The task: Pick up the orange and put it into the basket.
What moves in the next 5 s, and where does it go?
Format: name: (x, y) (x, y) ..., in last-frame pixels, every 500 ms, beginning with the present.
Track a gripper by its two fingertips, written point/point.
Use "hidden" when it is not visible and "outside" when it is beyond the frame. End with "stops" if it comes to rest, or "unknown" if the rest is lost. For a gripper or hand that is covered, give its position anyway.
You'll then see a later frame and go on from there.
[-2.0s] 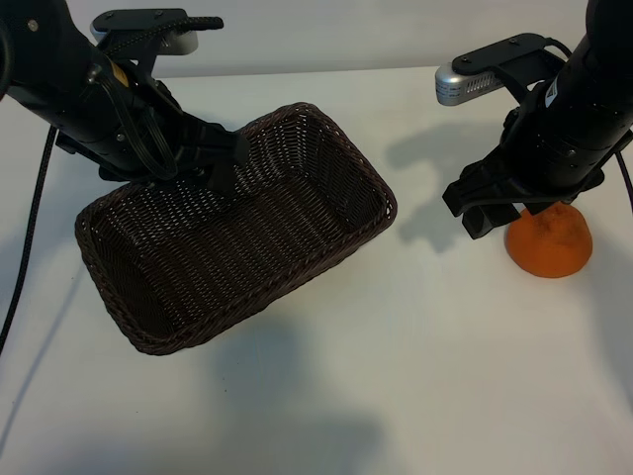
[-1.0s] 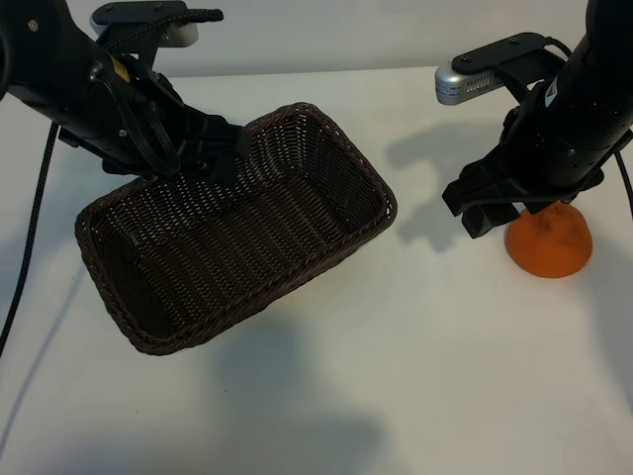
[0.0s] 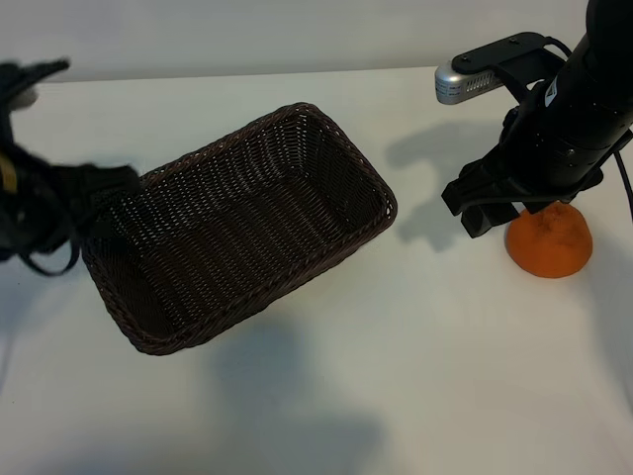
dark brown wicker basket: (235, 231) (235, 231) (235, 231) (235, 231) (235, 231) (235, 231) (235, 231) (236, 232) (238, 240) (240, 248) (246, 250)
robot's left gripper: (46, 235)/(106, 218) (94, 262)/(147, 239) (84, 275)/(138, 252) (64, 276)/(119, 250) (76, 298)/(123, 271) (78, 296)/(123, 268) (100, 305)/(142, 278) (114, 317)/(156, 293) (133, 297)/(156, 283) (130, 281)/(154, 268) (120, 260)/(142, 247)

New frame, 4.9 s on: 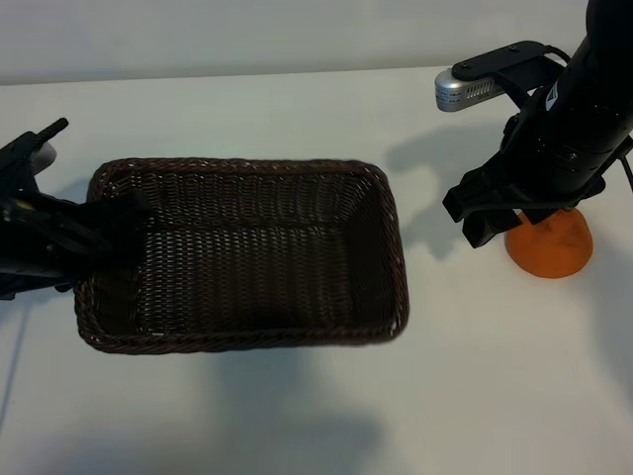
dark brown wicker basket: (242, 254) (265, 227) (287, 200) (316, 188) (318, 195) (321, 202) stops
robot's left gripper: (115, 262)/(138, 248) (129, 226)/(147, 211) (147, 196)/(165, 182) (209, 199)/(227, 186) (211, 213)/(229, 200) (209, 218)/(239, 195) (183, 210)/(224, 185) (155, 204)/(199, 184) (80, 164)/(133, 156) (3, 151)/(62, 148) outside
robot's right gripper: (475, 237)/(524, 218) (475, 237)/(524, 218) (476, 237)/(525, 218) (476, 238)/(525, 219) (477, 239)/(526, 220) (477, 240)/(526, 221) (478, 241)/(526, 221) (479, 242)/(528, 223) (481, 245)/(530, 226) stops

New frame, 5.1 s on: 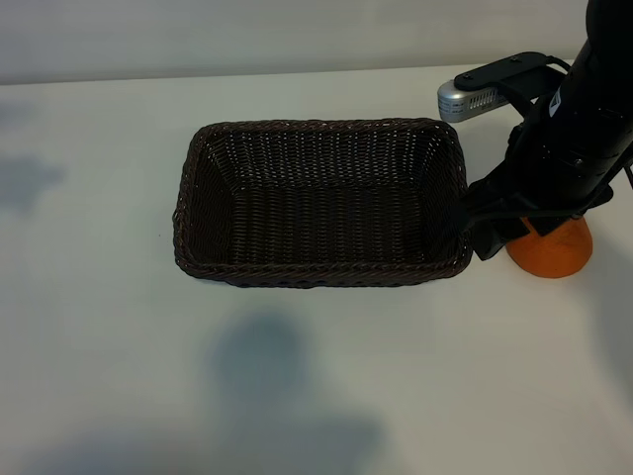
robot's right gripper: (483, 249)/(532, 230) (484, 249)/(531, 230) (487, 248)/(533, 230) (488, 248)/(534, 229) (488, 248)/(534, 229) (484, 239)/(531, 221) (508, 205)/(560, 188) (546, 177)/(601, 170) (527, 219)/(576, 213) (539, 238)/(554, 236) (553, 232)/(560, 230)

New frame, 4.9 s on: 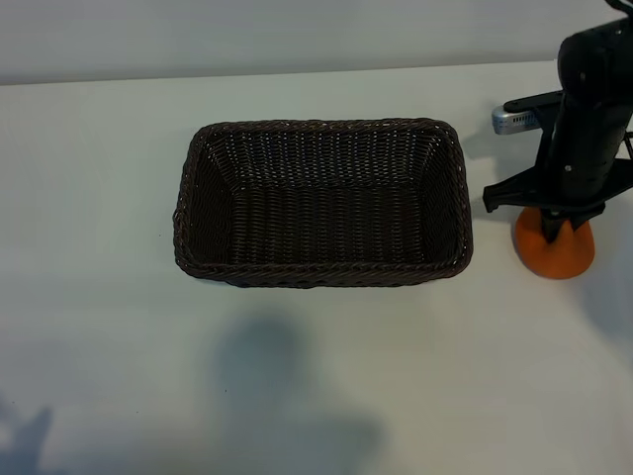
orange: (554, 239) (565, 176) (457, 147) (428, 175) (398, 203) (375, 226) stops
robot's right gripper: (550, 235)/(557, 234) (571, 163)/(579, 162) (468, 128)/(475, 126) (391, 169)/(397, 167) (378, 191)/(383, 189) (353, 194)/(400, 176) (388, 121)/(437, 102) (592, 60)/outside outside outside outside

